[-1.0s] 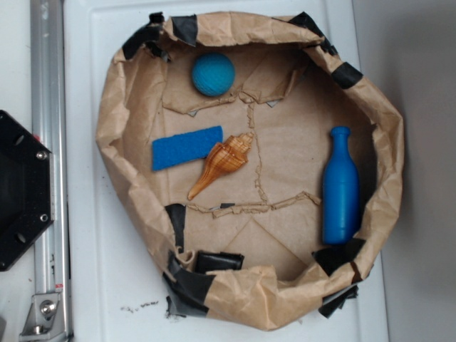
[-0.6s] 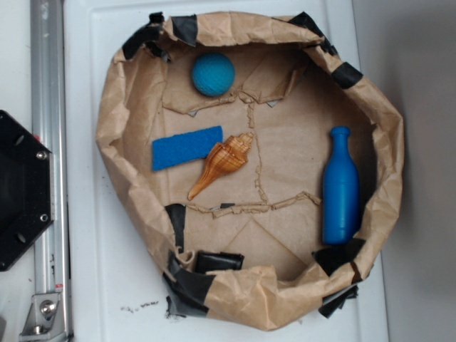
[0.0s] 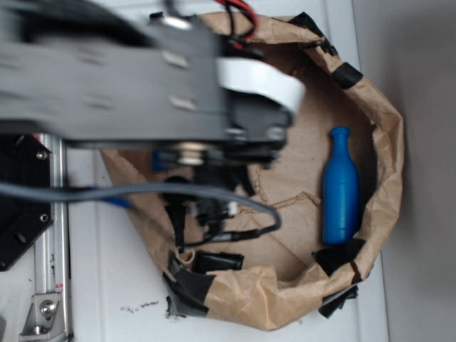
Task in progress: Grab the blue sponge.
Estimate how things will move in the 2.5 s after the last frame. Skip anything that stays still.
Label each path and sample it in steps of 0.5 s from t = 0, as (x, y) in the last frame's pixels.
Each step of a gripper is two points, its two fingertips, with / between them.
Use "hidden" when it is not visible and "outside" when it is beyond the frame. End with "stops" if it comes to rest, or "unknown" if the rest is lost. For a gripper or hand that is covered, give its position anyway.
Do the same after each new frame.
orange conch shell: hidden hidden hidden (236, 157) (240, 156) (245, 158)
black robot gripper: (217, 96)/(210, 171) (211, 112)/(207, 173) (199, 119)/(202, 168) (188, 127)/(196, 162) (192, 135)/(199, 157) (182, 138)/(187, 160)

